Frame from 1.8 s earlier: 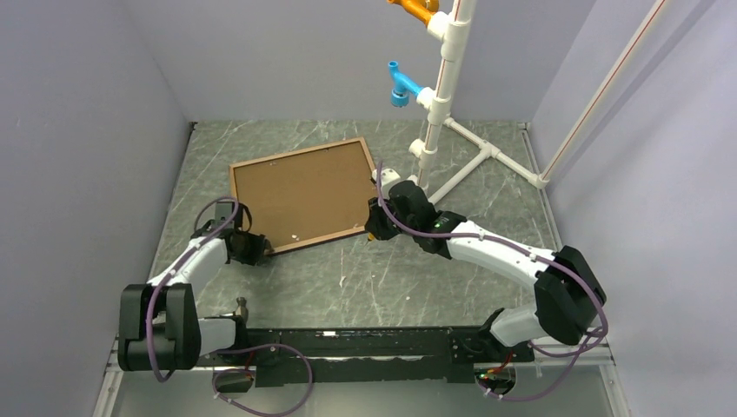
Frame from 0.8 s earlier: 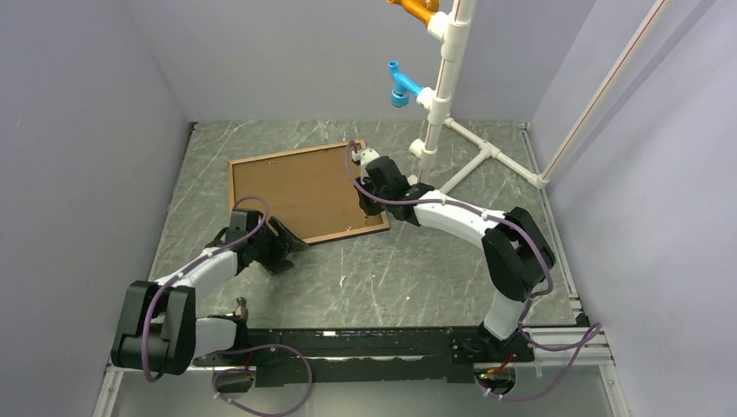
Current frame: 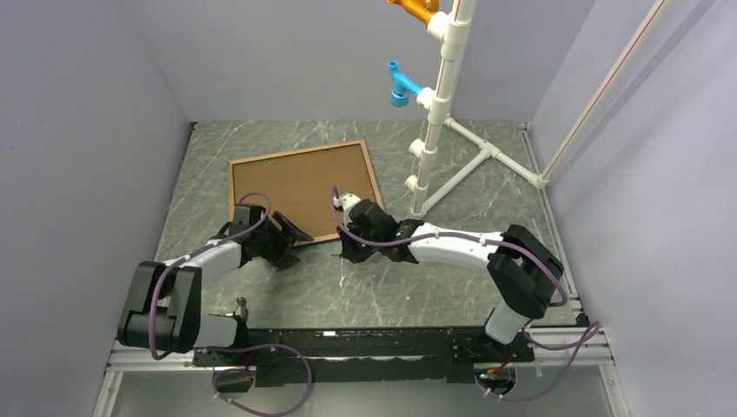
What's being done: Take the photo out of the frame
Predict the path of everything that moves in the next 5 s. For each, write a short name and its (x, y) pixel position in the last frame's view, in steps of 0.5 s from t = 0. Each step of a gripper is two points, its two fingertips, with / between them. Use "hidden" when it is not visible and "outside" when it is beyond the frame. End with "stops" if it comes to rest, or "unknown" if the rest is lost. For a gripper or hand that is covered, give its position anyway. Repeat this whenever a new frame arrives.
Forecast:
wooden picture frame: (304, 196) (304, 196) (304, 198) (303, 205) (299, 216) stops
orange-handled screwdriver: hidden hidden hidden hidden (366, 252) (361, 259) (356, 264) (355, 263) (360, 268) (355, 267) (348, 256)
robot's left gripper: (299, 259)/(312, 239) (315, 244)/(331, 232) (337, 221)/(349, 214) (335, 244)/(346, 239) (321, 262)/(336, 258) (305, 261)/(321, 254) (298, 263)/(312, 255) (298, 263)/(312, 254) (298, 263)/(313, 254) (298, 263)/(313, 254) (303, 257)/(321, 249)
robot's right gripper: (344, 253)/(347, 251) (373, 220)/(377, 218) (390, 227)/(395, 225) (385, 232)/(390, 230) (368, 249)/(372, 247) (358, 260)/(361, 258) (346, 259)/(349, 257) (349, 261)/(352, 259) (353, 269)/(356, 267) (349, 267)/(352, 265) (345, 256)/(347, 254)

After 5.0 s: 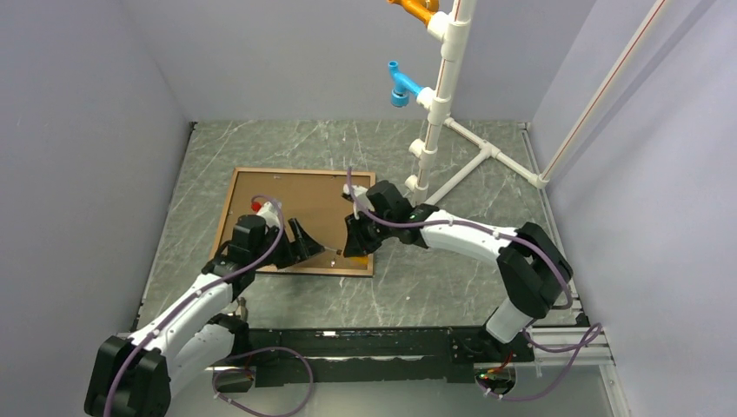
orange-handled screwdriver: (348, 255) (360, 271) (365, 275) (353, 261) (345, 258) (343, 259) (344, 260) hidden hidden hidden hidden
robot's left gripper: (305, 255)/(323, 248) (339, 248)/(357, 272) (346, 268)/(350, 283) (341, 268)/(341, 268) (341, 268)/(342, 269) (341, 267)/(342, 268) (315, 257)/(343, 265) (304, 289)/(324, 277) (306, 288)/(323, 275) stops
robot's right gripper: (345, 254)/(348, 252) (353, 270)/(354, 268) (354, 279)/(355, 278) (354, 267)/(364, 259) (346, 255)/(353, 255) (336, 255)/(339, 255) (349, 233)/(353, 231) (366, 216)/(370, 214) stops

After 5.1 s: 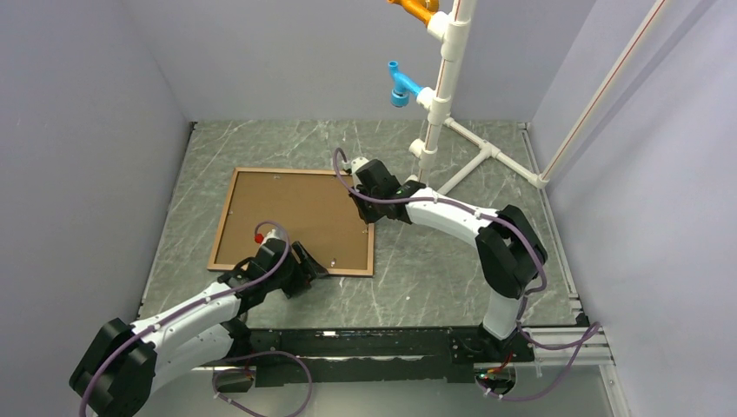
robot's left gripper: (310, 283)/(326, 271) (311, 282)/(326, 270) (306, 283)/(321, 265) (303, 284)/(317, 265) (305, 284)/(319, 265) (307, 283)/(321, 265) (308, 283)/(321, 265) (306, 282)/(316, 267) (306, 280)/(311, 272) stops
robot's right gripper: (361, 217)/(365, 215) (358, 221)/(362, 219) (352, 244)/(355, 240) (358, 235)/(362, 232) (358, 226)/(362, 222) (357, 230)/(361, 227) (350, 238)/(354, 235) (359, 246)/(363, 242) (361, 245)/(365, 242) (361, 239)/(365, 236) (362, 234)/(366, 231)

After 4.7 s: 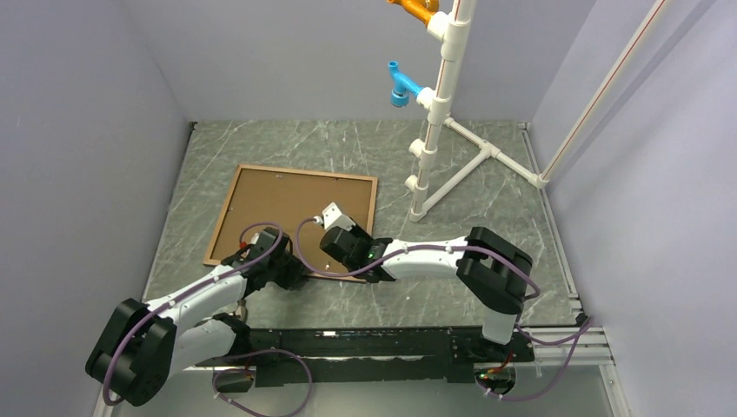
robot's left gripper: (306, 279)/(310, 271) (306, 279)/(310, 271) (306, 279)/(310, 271) (306, 279)/(310, 271) (305, 279)/(310, 271) (301, 277)/(306, 270) (278, 295)/(300, 270) (277, 295)/(291, 270) (280, 282)/(288, 268) (271, 265)/(277, 260) (253, 253)/(259, 251)
robot's right gripper: (361, 236)/(365, 233) (363, 232)/(367, 229) (364, 221)/(369, 218) (365, 236)/(369, 233) (363, 237)/(367, 234) (361, 233)/(366, 231) (372, 220)/(377, 217) (379, 237)/(384, 234) (380, 238)/(385, 235) (382, 242)/(386, 239) (384, 244)/(388, 241)

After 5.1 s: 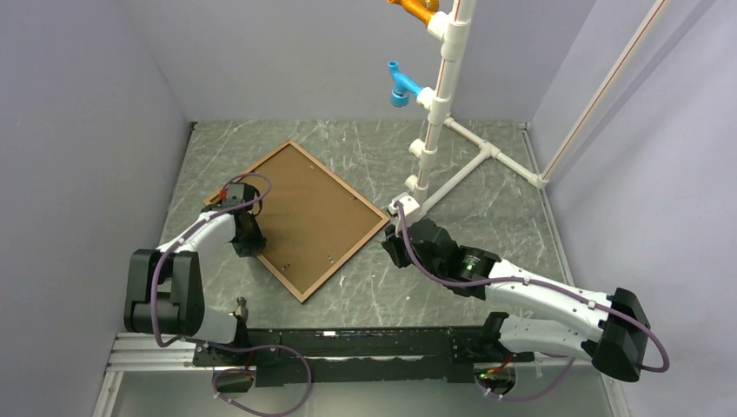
wooden picture frame: (296, 214) (296, 214) (296, 214) (300, 209) (314, 206) (313, 212) (313, 212) (311, 214) stops
robot's left gripper: (252, 253)/(260, 250) (253, 264)/(274, 244) (284, 289)/(301, 270) (292, 279)/(297, 276) (289, 272)/(294, 270) (282, 278)/(287, 276) (281, 279)/(286, 277) (277, 281)/(282, 278) (255, 272)/(264, 266) (257, 266)/(277, 248) (294, 293)/(305, 272)
robot's right gripper: (384, 243)/(389, 240) (384, 243)/(388, 240) (380, 249)/(385, 246) (374, 233)/(378, 231) (371, 218)/(375, 215) (369, 208)/(373, 205) (363, 203)/(366, 199) (364, 207)/(367, 203) (364, 219)/(368, 215) (358, 216)/(362, 213) (364, 222)/(367, 218)

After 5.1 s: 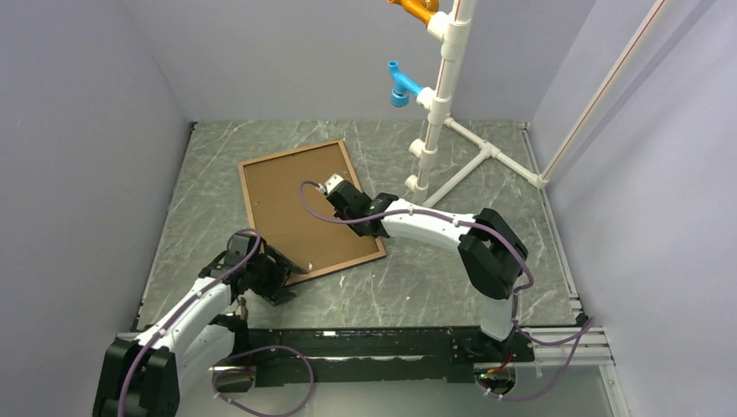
wooden picture frame: (307, 210) (307, 210) (307, 209) (307, 208) (297, 200) (292, 196) (291, 196) (292, 195) (300, 192) (306, 199) (313, 207)
robot's left gripper: (295, 293)/(306, 272) (295, 291)/(305, 271) (295, 291)/(306, 268) (295, 291)/(307, 268) (271, 274)/(280, 251) (259, 272)/(269, 248) (295, 274)/(304, 255) (300, 263)/(308, 247) (302, 258)/(308, 249) (286, 266)/(293, 260) (270, 266)/(277, 262)

